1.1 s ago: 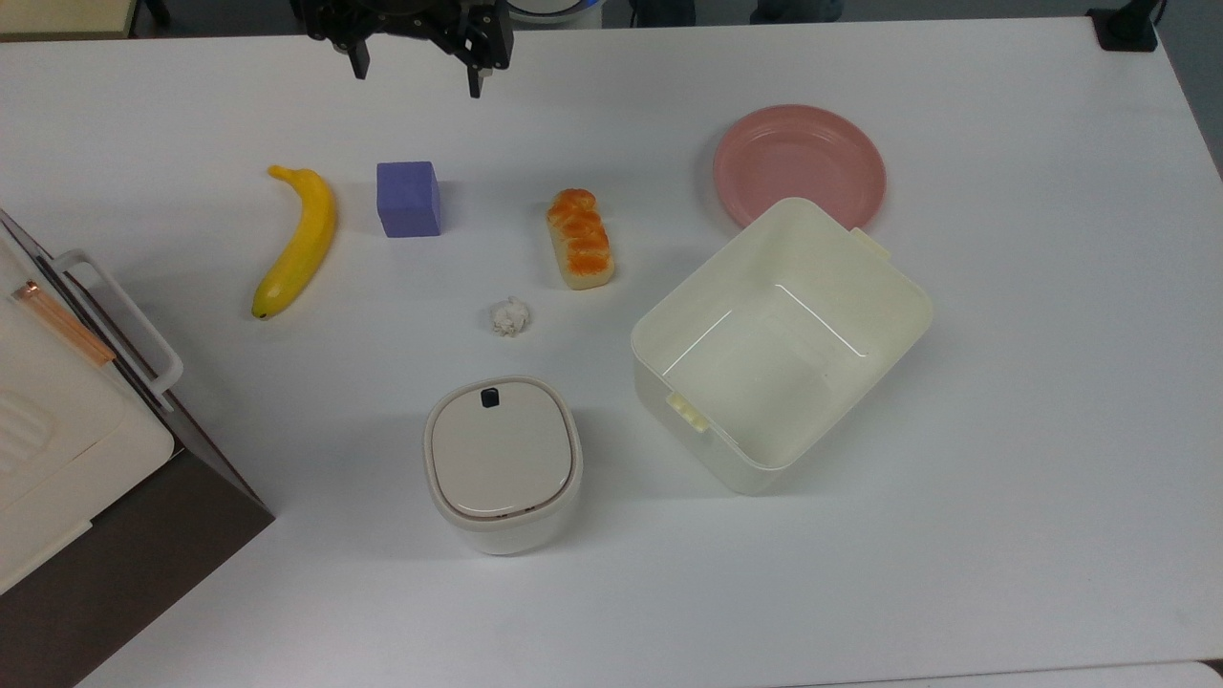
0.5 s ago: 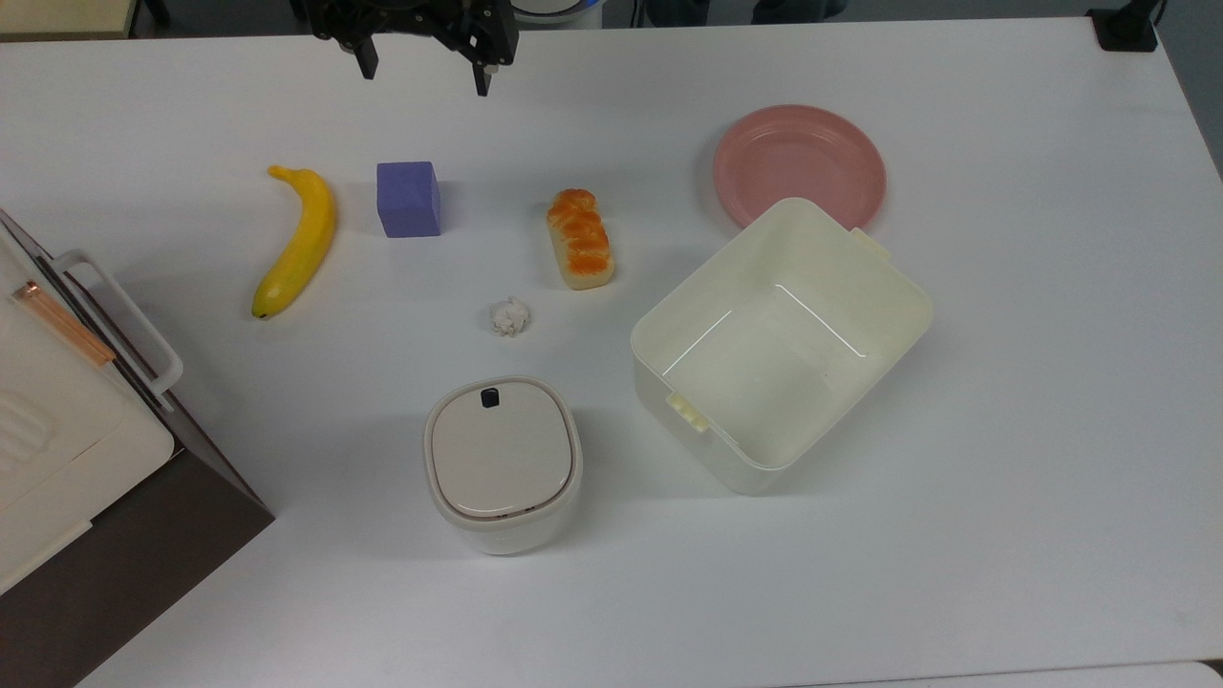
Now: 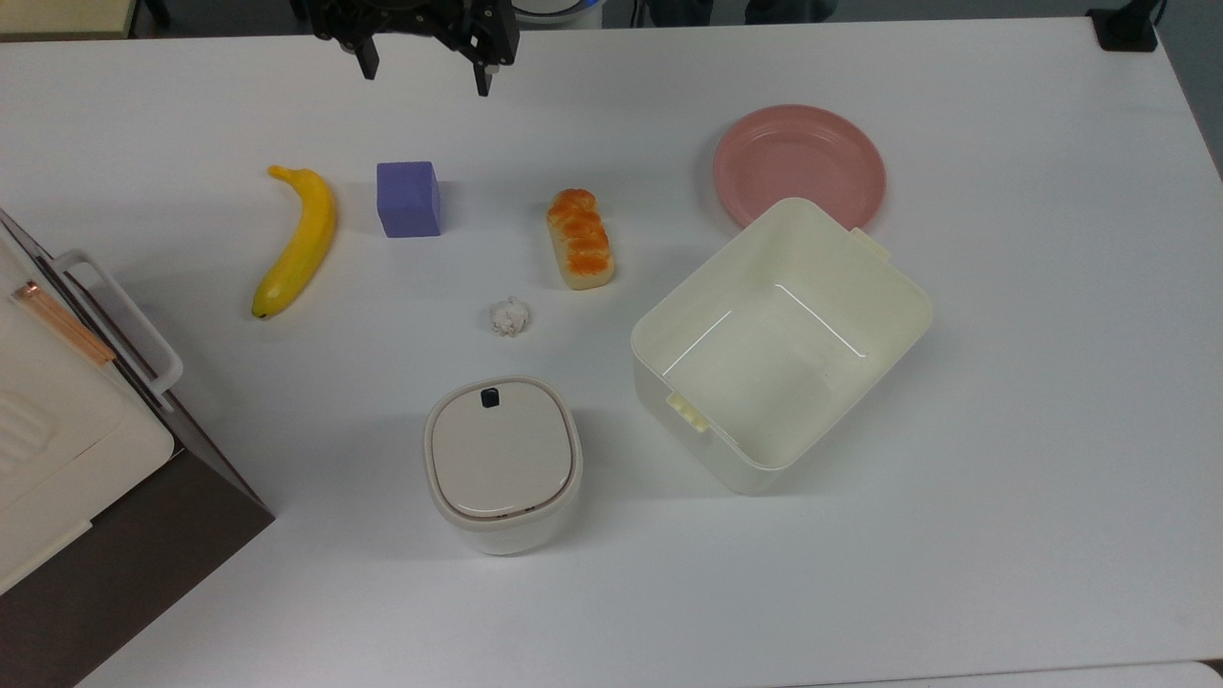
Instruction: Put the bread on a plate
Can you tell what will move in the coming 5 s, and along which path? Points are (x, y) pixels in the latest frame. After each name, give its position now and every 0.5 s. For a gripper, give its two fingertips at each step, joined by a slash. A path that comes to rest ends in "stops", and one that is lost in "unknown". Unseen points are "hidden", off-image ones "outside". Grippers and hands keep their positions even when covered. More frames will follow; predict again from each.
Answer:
bread roll: (581, 239) (581, 239) (581, 239) (581, 239) (581, 239) (581, 236) (601, 212) (686, 171) (771, 159) (766, 171) (764, 174)
gripper: (374, 71)/(478, 86) (377, 73)/(481, 88) (406, 86)/(506, 97) (499, 149)/(589, 149) (533, 221)/(614, 217) (557, 247)/(612, 243) (567, 217)/(608, 211) (671, 177)/(711, 168) (765, 165)/(807, 156) (761, 169)/(835, 154) (717, 161)/(798, 154)

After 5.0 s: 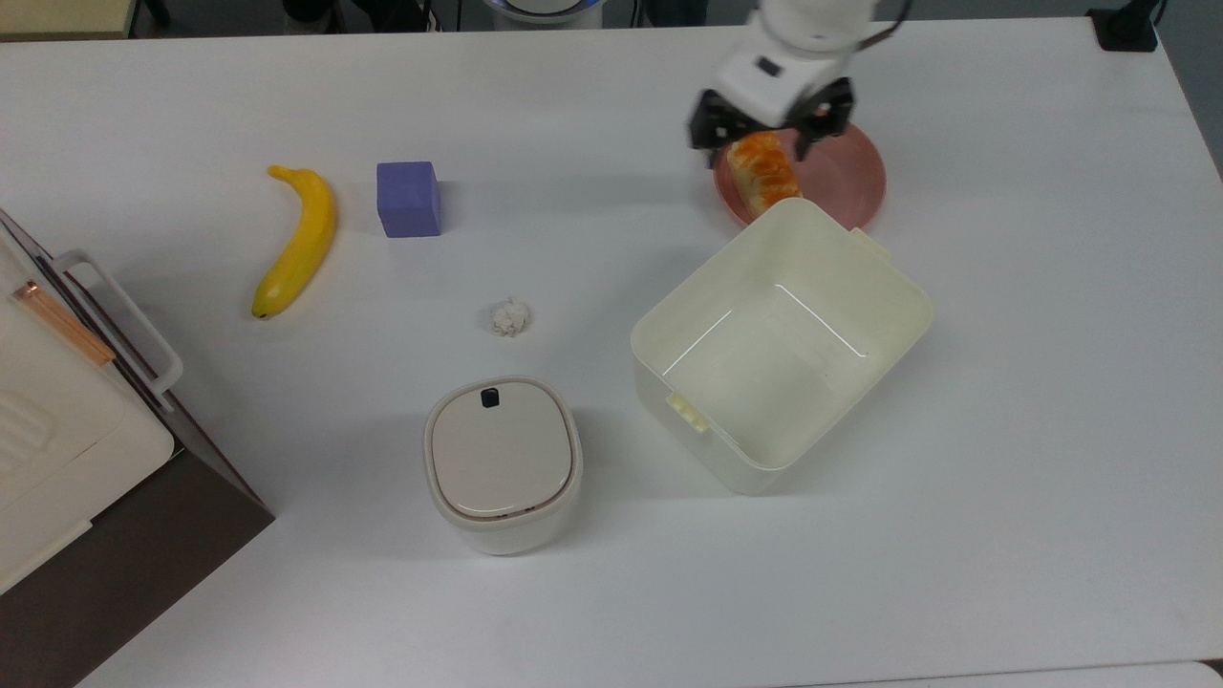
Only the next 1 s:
gripper: (714, 160)/(795, 154) (525, 152)/(619, 164) (475, 131)/(575, 145)

